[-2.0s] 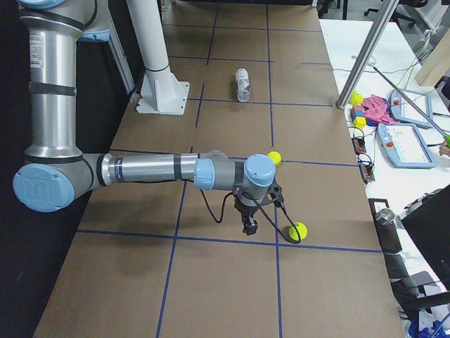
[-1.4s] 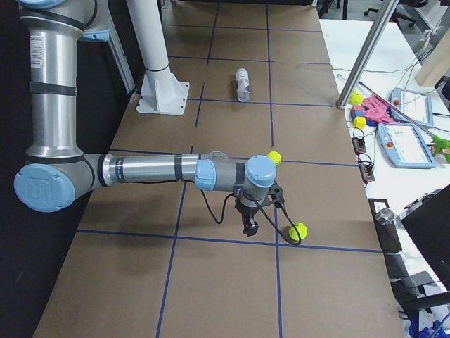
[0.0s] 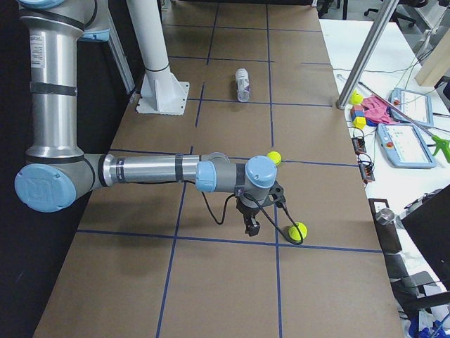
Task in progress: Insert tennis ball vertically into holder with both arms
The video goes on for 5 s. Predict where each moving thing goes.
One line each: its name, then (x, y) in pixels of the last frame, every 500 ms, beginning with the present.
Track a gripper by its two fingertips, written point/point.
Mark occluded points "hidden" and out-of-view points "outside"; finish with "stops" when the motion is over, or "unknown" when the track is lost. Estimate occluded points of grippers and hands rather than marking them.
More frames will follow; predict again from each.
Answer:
robot's left gripper: outside (253, 5)/(247, 9) (262, 20)/(253, 22) (260, 46)/(247, 48) (251, 62)/(236, 63) (251, 66)/(236, 68) (249, 75)/(233, 78) (252, 81)/(236, 83) (252, 84)/(237, 87) (250, 89)/(235, 92) (249, 90)/(234, 94)

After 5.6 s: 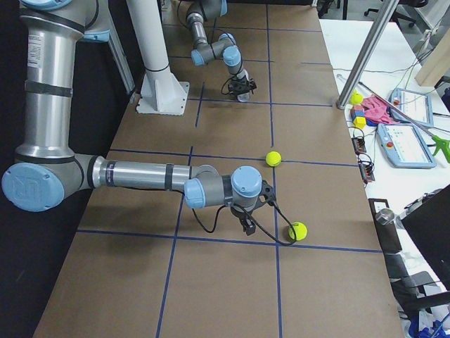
robot's left gripper: (252, 93)/(237, 97) (252, 94)/(238, 97) (253, 94)/(238, 97) (252, 94)/(237, 98) (249, 96)/(239, 98) (250, 87)/(240, 90) (253, 80)/(242, 85) (255, 73)/(244, 76) (254, 74)/(243, 76) (253, 73)/(242, 75) (251, 74)/(239, 76)
robot's right gripper: (235, 208)/(246, 229) (235, 208)/(246, 229) (235, 208)/(246, 229) (234, 208)/(245, 229) (234, 208)/(245, 229) (238, 200)/(247, 221) (250, 176)/(254, 198) (268, 153)/(269, 174) (275, 142)/(275, 161) (275, 140)/(274, 157) (275, 141)/(275, 157)

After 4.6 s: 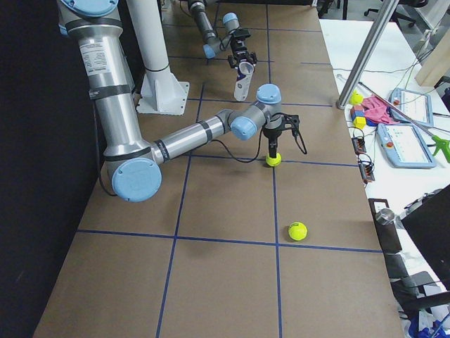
yellow tennis ball: (274, 158) (274, 158) (274, 158) (274, 158) (274, 158) (274, 158) (274, 158) (271, 138) (269, 116) (263, 94) (245, 71)
robot's left gripper: (253, 73)/(242, 75) (250, 75)/(239, 76) (249, 75)/(237, 77) (247, 76)/(235, 77) stops
robot's right gripper: (275, 140)/(274, 157) (276, 141)/(275, 157) (276, 140)/(276, 156) (276, 140)/(275, 156) (276, 140)/(276, 155) (274, 148)/(274, 162) (272, 151)/(273, 165) (273, 154)/(273, 164) (276, 128)/(277, 139) (262, 87)/(260, 98) (244, 61)/(241, 72)

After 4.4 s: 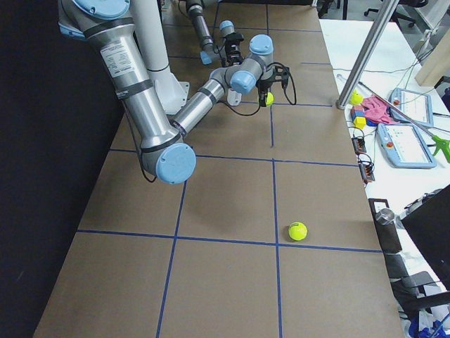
yellow tennis ball: (266, 99) (249, 76) (237, 60) (239, 62) (240, 63) (240, 65) (237, 67) stops
robot's right gripper: (266, 95)/(264, 106) (247, 64)/(244, 76) (233, 56)/(230, 66) (235, 59)/(232, 70) (241, 60)/(238, 70) (241, 60)/(238, 71) (240, 58)/(236, 73) (250, 64)/(245, 79) (265, 91)/(261, 107) (283, 140)/(283, 156) (300, 194)/(304, 213)

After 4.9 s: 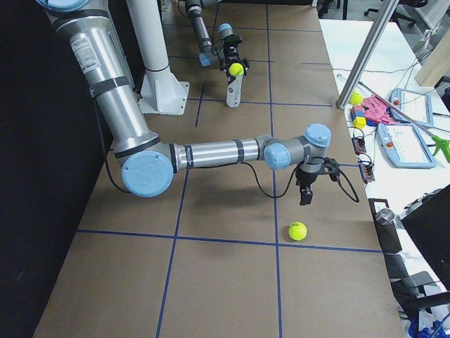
yellow tennis ball: (236, 70) (236, 70) (236, 70) (236, 70) (236, 70) (236, 70) (236, 70) (236, 70) (236, 72) (235, 82) (234, 93)
yellow tennis ball: (297, 231) (297, 231) (297, 231) (298, 217) (300, 195) (296, 168) (276, 130) (256, 91) (240, 61) stops
robot's right gripper: (298, 185)/(302, 203) (302, 214)/(307, 233) (298, 217)/(304, 236) (295, 222)/(301, 239) (299, 217)/(303, 229) (295, 149)/(296, 161) (260, 85)/(257, 97) (245, 60)/(241, 71) (241, 56)/(237, 67) (242, 54)/(238, 64) (240, 57)/(236, 67)

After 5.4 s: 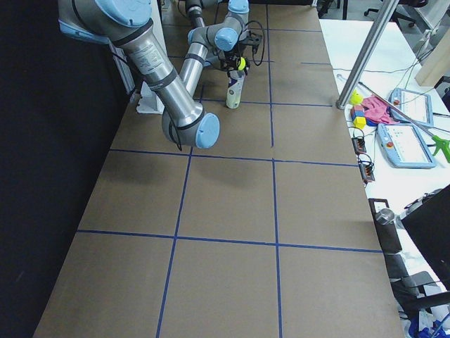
yellow tennis ball: (238, 63) (237, 75) (235, 87) (234, 92) stops
robot's left gripper: (246, 75)/(230, 77) (246, 75)/(230, 77) (246, 75)/(230, 76) (245, 73)/(229, 75) (243, 63)/(227, 65) (253, 52)/(239, 54) (277, 36)/(266, 41) (284, 15)/(278, 22) (278, 2)/(275, 7) outside outside
robot's right gripper: (240, 60)/(236, 69) (241, 59)/(236, 72) (242, 58)/(237, 72) (252, 62)/(246, 76) (269, 74)/(263, 89) (280, 102)/(279, 118) (294, 138)/(298, 154) (299, 163)/(309, 181) (283, 184)/(291, 205) (274, 193)/(280, 215) (267, 202)/(271, 225)

